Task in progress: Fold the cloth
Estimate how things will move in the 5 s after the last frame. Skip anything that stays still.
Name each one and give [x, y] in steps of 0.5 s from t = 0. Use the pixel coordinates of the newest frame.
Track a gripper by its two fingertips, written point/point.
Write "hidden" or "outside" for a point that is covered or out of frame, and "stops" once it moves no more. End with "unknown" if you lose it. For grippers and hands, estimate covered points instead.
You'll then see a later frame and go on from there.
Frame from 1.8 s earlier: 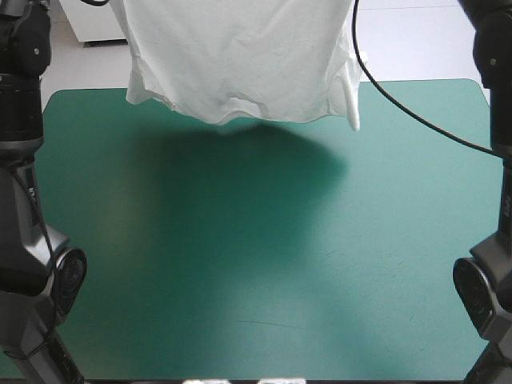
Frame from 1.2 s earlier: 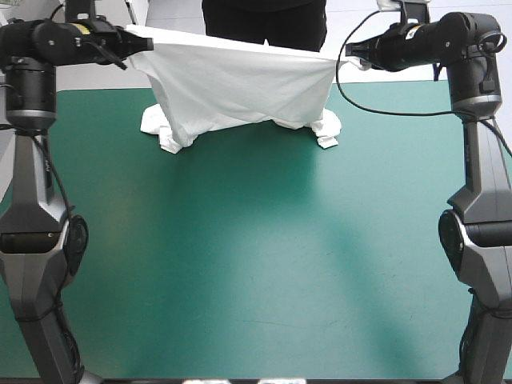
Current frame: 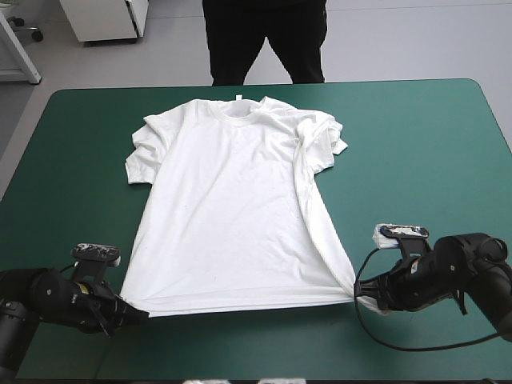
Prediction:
white T-shirt: [237, 214] [236, 220] [236, 226] stops
left gripper: [125, 304]/[128, 305] [107, 291]/[125, 287] [96, 266]/[125, 260] [114, 203]/[138, 201] [128, 186]/[151, 190] [136, 197]/[160, 201] [147, 204]/[159, 205] [153, 205]/[156, 205] stops
right gripper: [358, 295]/[362, 296] [358, 274]/[374, 277] [362, 246]/[389, 252] [378, 201]/[407, 208] [372, 199]/[401, 206] [371, 199]/[400, 206] [370, 199]/[399, 206] [342, 173]/[367, 178] [314, 173]/[339, 172] [305, 187]/[326, 185] [304, 193]/[314, 192]

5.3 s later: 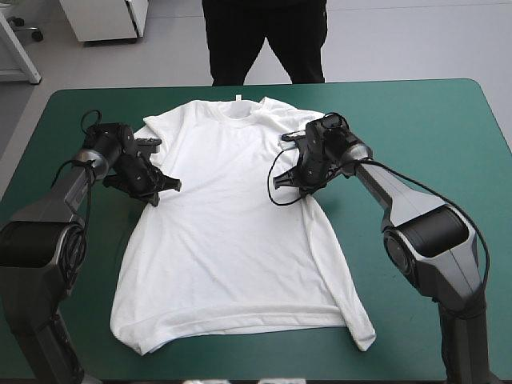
white T-shirt: [236, 226] [241, 224] [238, 191] [238, 121] [238, 110] [242, 133] [246, 155] [249, 182] [250, 220] [250, 227] [250, 230]
left gripper: [153, 205]/[156, 205] [149, 190]/[153, 190] [128, 136]/[132, 135] [97, 72]/[102, 71] [100, 49]/[105, 48] [116, 111]/[121, 110] [132, 173]/[136, 172] [143, 235]/[147, 234] [138, 284]/[141, 283] [122, 248]/[138, 245] [108, 214]/[136, 210]
right gripper: [302, 196]/[306, 196] [312, 166]/[316, 166] [329, 123]/[333, 123] [350, 66]/[354, 67] [356, 43]/[361, 43] [351, 101]/[356, 101] [347, 159]/[351, 160] [346, 217]/[350, 218] [355, 264]/[359, 264] [359, 232]/[373, 237] [363, 205]/[386, 213]

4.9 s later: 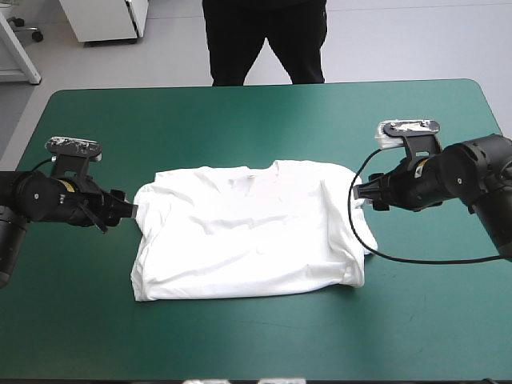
left gripper: [108, 214]/[136, 210] [108, 214]/[136, 210] [108, 214]/[136, 210] [110, 214]/[137, 210] [111, 214]/[138, 210] [111, 214]/[138, 210] [111, 214]/[138, 210] [111, 218]/[138, 214] [112, 244]/[138, 242] [118, 284]/[143, 285] [125, 296]/[148, 299]
right gripper: [363, 200]/[386, 209] [360, 219]/[385, 226] [357, 239]/[383, 242] [362, 246]/[377, 248] [362, 244]/[366, 245] [338, 216]/[342, 217] [302, 238]/[307, 239] [296, 239]/[307, 238] [312, 226]/[332, 227] [334, 218]/[356, 226] [334, 218]/[357, 226]

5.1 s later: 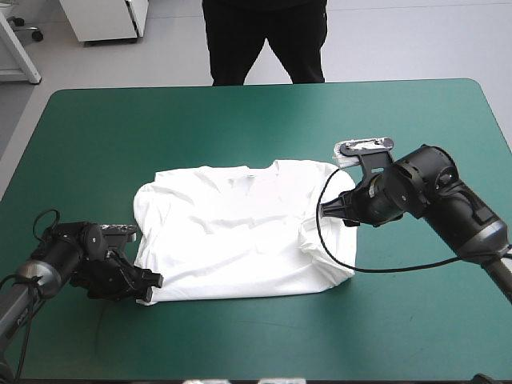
white T-shirt: [243, 230] [243, 230] [243, 230] [244, 230] [245, 230] [246, 228] [248, 206] [249, 191] [252, 186] [254, 182] [254, 182]
left gripper: [126, 297]/[149, 301] [141, 298]/[144, 298] [141, 298]/[144, 298] [141, 298]/[144, 298] [142, 294]/[145, 294] [146, 278]/[150, 278] [154, 232]/[158, 231] [166, 191]/[170, 190] [168, 176]/[181, 177] [175, 159]/[191, 159] [217, 168]/[224, 167]
right gripper: [334, 218]/[357, 226] [336, 221]/[358, 228] [333, 254]/[355, 256] [331, 282]/[350, 280] [333, 283]/[342, 283] [340, 274]/[344, 274] [345, 222]/[349, 223] [347, 181]/[351, 182] [338, 170]/[354, 171] [334, 157]/[358, 160] [338, 152]/[360, 157]

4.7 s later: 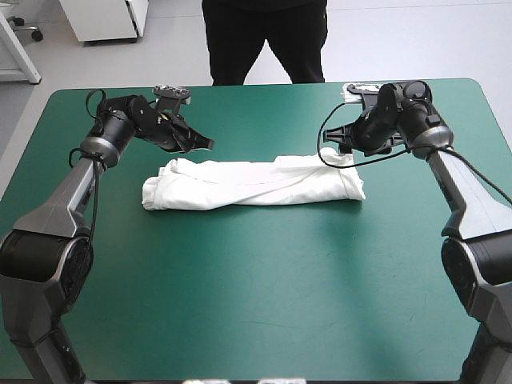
white T-shirt: [254, 182] [254, 182] [254, 182] [254, 182] [254, 182] [252, 181] [250, 176] [242, 169] [238, 166] [224, 171] [210, 182]
left gripper: [181, 150]/[192, 148] [234, 177]/[239, 176] [252, 189]/[255, 188] [253, 190]/[256, 190] [253, 190]/[256, 190] [253, 190]/[256, 190] [253, 190]/[256, 190] [252, 190]/[255, 190] [218, 178]/[221, 177] [163, 196]/[167, 194] [145, 205]/[149, 204]
right gripper: [338, 151]/[360, 156] [338, 152]/[361, 157] [351, 150]/[363, 158] [345, 153]/[347, 165] [339, 163]/[336, 178] [329, 175]/[329, 181] [325, 165]/[325, 169] [305, 140]/[305, 145] [297, 130]/[297, 134] [257, 143]/[259, 147] [207, 160]/[218, 164]

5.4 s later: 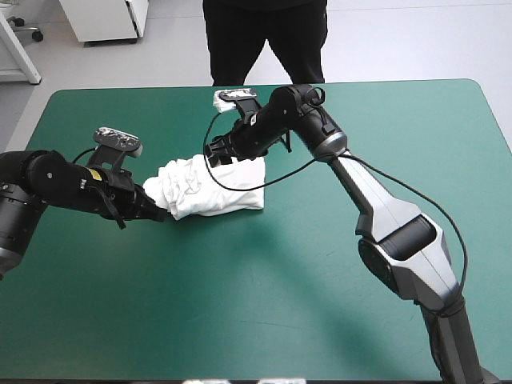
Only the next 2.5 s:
white T-shirt: [207, 186] [207, 186] [207, 186] [207, 185] [231, 176] [292, 166]
right gripper: [210, 162]/[228, 165] [244, 154]/[261, 156] [244, 178]/[266, 178] [247, 181]/[251, 181] [272, 170]/[276, 171] [334, 172]/[338, 173]

